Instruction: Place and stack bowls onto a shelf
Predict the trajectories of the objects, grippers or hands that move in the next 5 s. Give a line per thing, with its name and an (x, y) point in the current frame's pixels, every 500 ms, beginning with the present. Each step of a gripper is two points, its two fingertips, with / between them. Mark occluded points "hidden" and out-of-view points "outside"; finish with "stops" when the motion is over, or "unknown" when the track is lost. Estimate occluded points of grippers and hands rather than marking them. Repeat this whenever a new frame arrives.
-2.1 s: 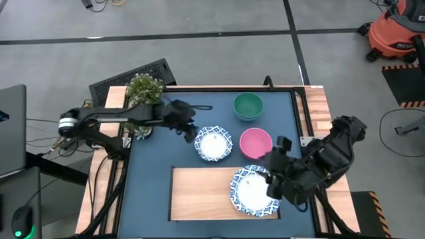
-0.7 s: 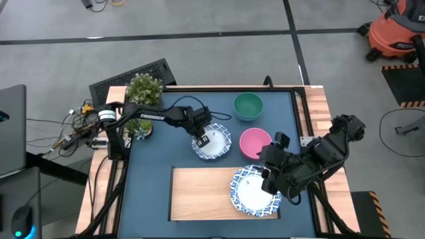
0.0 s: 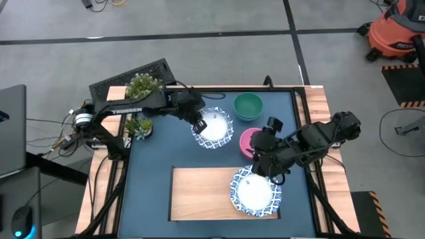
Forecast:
blue-patterned white plate: (212, 127) (212, 137) (209, 144) (208, 152) (210, 154) (213, 151) (216, 149) (241, 167) (258, 183) (257, 185) (256, 190)
robot's left gripper: (202, 118)/(202, 118) (206, 129)/(206, 129) (201, 131)/(201, 131) (200, 141)/(200, 141) (201, 146)/(201, 146) (204, 144)/(204, 144) (208, 134)/(209, 141) (211, 115)/(211, 126) (211, 110)/(210, 121) stops
robot's right gripper: (248, 149)/(252, 137) (238, 157)/(235, 144) (234, 161)/(228, 151) (234, 161)/(227, 152) (232, 163)/(226, 155) (230, 162)/(228, 160) (230, 162)/(230, 162) (252, 180)/(252, 180) (270, 200)/(270, 200) (269, 202)/(268, 196) (271, 224)/(267, 209)

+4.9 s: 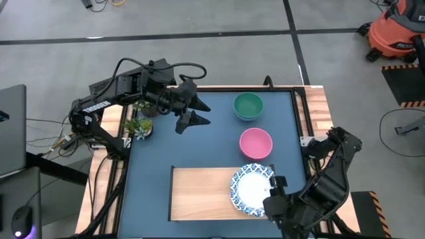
pink bowl: (256, 143) (256, 143) (256, 143) (256, 143) (255, 142) (254, 140) (253, 138) (249, 129) (233, 138) (217, 153) (209, 169)
robot's left gripper: (210, 111)/(210, 122) (205, 109)/(205, 120) (167, 93)/(170, 104) (146, 82)/(149, 94) (143, 75)/(148, 88) (141, 73)/(147, 85) (140, 72)/(147, 84) (142, 73)/(149, 84) (150, 74)/(157, 85) (151, 75)/(158, 84) (152, 79)/(159, 88)
robot's right gripper: (270, 220)/(267, 205) (253, 180)/(257, 167) (261, 134)/(269, 126) (265, 135)/(273, 130) (263, 134)/(271, 128) (264, 133)/(267, 130) (264, 130)/(264, 130) (260, 119)/(261, 119) (240, 124)/(240, 124) (220, 136)/(220, 135) (208, 152)/(209, 152)

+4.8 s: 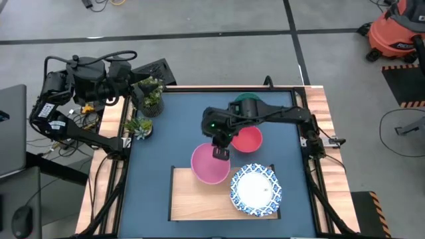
pink bowl: (211, 163) (207, 178) (203, 189) (199, 187) stops
red bowl: (246, 139) (247, 139) (247, 139) (247, 139) (247, 139) (247, 139) (247, 139) (247, 139) (248, 139) (244, 137) (229, 123)
robot's left gripper: (151, 76)/(158, 84) (150, 82)/(157, 91) (149, 84)/(156, 93) (149, 84)/(156, 93) (149, 84)/(156, 93) (148, 87)/(155, 96) stops
robot's right gripper: (213, 146)/(213, 145) (207, 163)/(208, 163) (207, 170)/(207, 170) (206, 172)/(207, 167) (211, 156)/(212, 150) (231, 131)/(235, 125) (230, 142)/(234, 138) (228, 142)/(234, 136) (230, 145)/(235, 140) (234, 145)/(234, 145) (220, 134)/(221, 134)

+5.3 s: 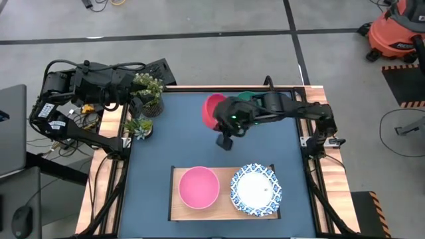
red bowl: (218, 112) (203, 155) (201, 172) (204, 174) (206, 176) (205, 177) (203, 184) stops
robot's right gripper: (214, 131)/(214, 130) (217, 174)/(216, 174) (212, 191)/(211, 190) (219, 191)/(219, 190) (219, 193)/(219, 192) (220, 194)/(218, 192) (221, 196)/(217, 191) (216, 203)/(210, 195) (212, 190)/(211, 190) (209, 192)/(209, 192) (210, 187)/(210, 186)

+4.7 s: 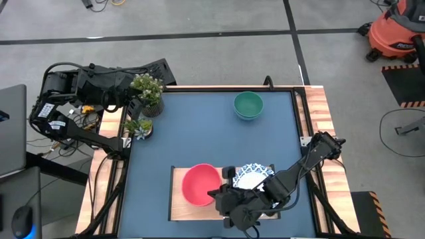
robot's right gripper: (208, 193)/(208, 192) (220, 181)/(220, 181) (219, 185)/(219, 185) (218, 189)/(218, 189) (225, 152)/(226, 150) (246, 111)/(250, 104) (249, 128)/(251, 120) (245, 121)/(247, 113) (245, 123)/(246, 117) (246, 119)/(246, 114) (247, 116)/(248, 116)

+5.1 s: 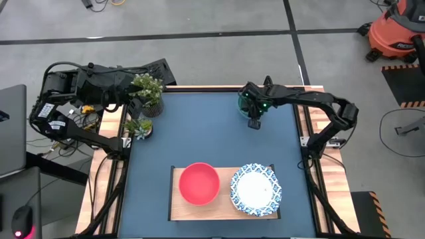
green bowl: (252, 103) (245, 96) (225, 110) (220, 154) (209, 168) (202, 176) stops
robot's right gripper: (248, 116)/(248, 116) (241, 109)/(241, 109) (228, 126)/(228, 125) (232, 180)/(232, 180) (218, 195)/(218, 194) (217, 193)/(216, 193) (216, 193)/(214, 190) (218, 196)/(210, 187) (213, 178)/(211, 174) (217, 185)/(216, 183) (214, 179)/(214, 177)

